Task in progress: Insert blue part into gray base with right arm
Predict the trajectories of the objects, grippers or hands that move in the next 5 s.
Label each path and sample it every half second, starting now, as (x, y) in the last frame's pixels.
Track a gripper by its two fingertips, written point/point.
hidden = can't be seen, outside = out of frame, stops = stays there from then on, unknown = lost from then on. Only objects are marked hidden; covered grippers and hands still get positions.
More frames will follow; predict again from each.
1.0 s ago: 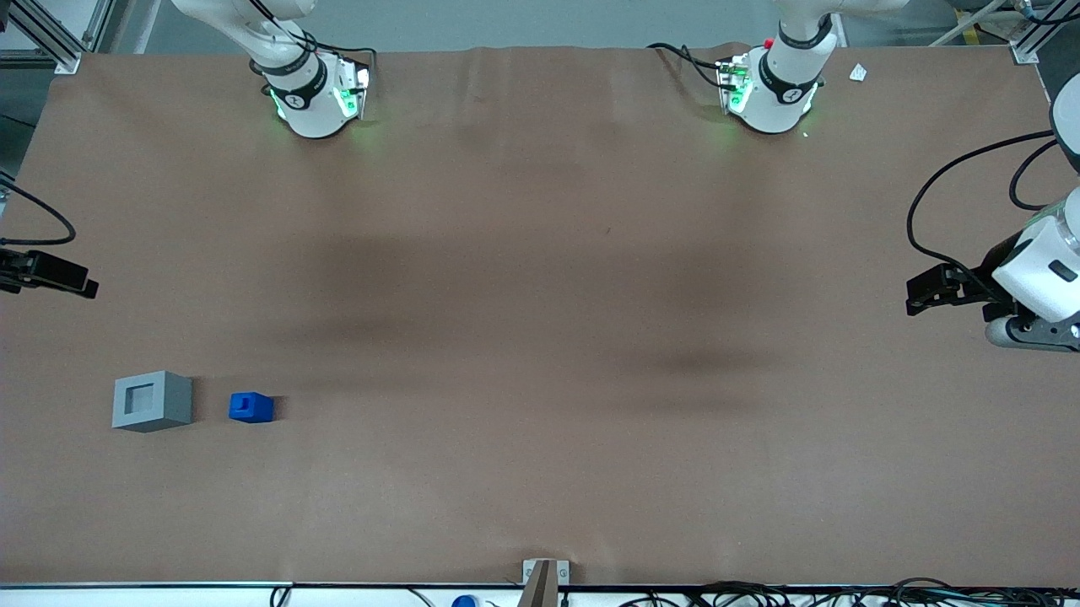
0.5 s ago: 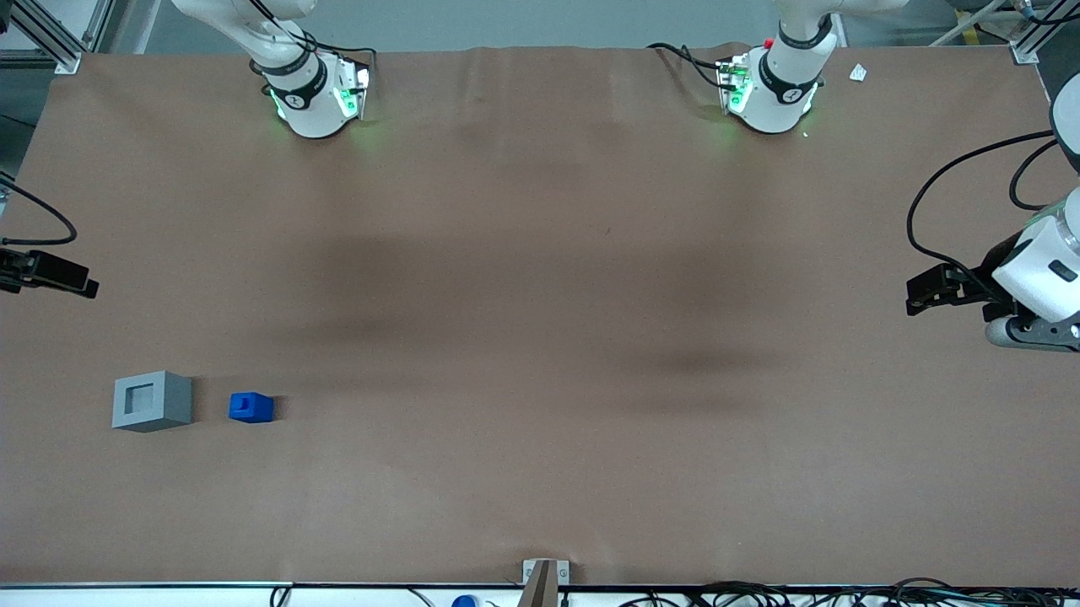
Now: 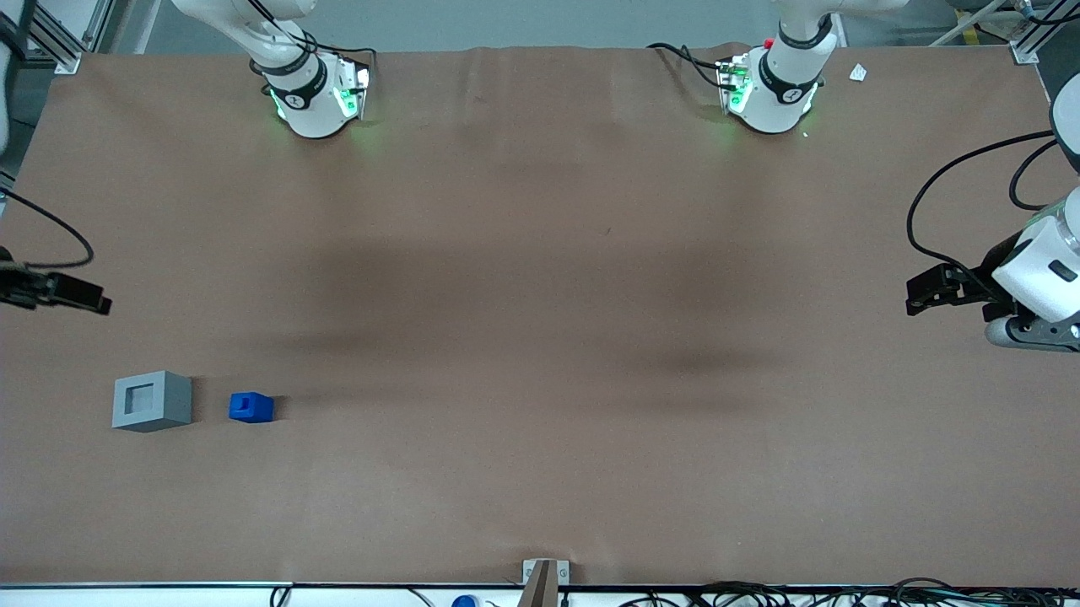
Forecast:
blue part: (251, 406) (251, 406) (251, 406) (251, 406) (251, 406) (251, 406) (250, 406) (211, 399) (154, 389) (130, 390) (129, 398)
gripper: (44, 305)/(109, 309) (111, 350)/(167, 354) (148, 385)/(199, 388) (191, 393)/(238, 396) (207, 402)/(254, 403) (219, 406)/(262, 407) (235, 408)/(260, 408) (190, 397)/(217, 394) (116, 386)/(144, 380) (111, 392)/(138, 385) (112, 402)/(140, 395)

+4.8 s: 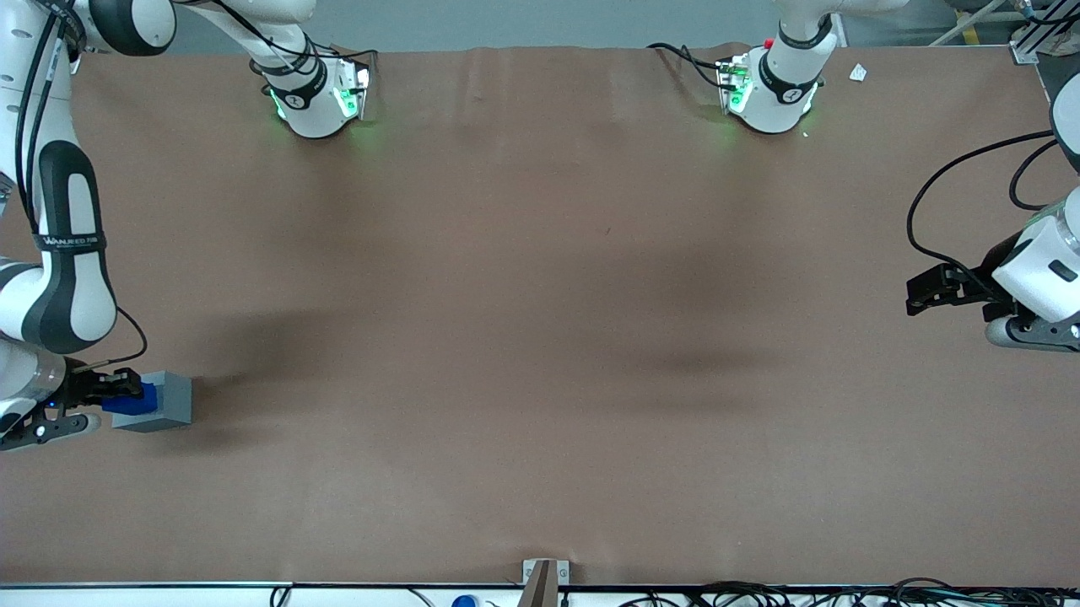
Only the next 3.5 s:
gripper: (113, 401)/(141, 393) (106, 401)/(134, 393) (105, 400)/(133, 394) (106, 399)/(134, 395) (119, 400)/(146, 397) (118, 400)/(149, 397) (69, 392)/(123, 388) (35, 295)/(97, 295)

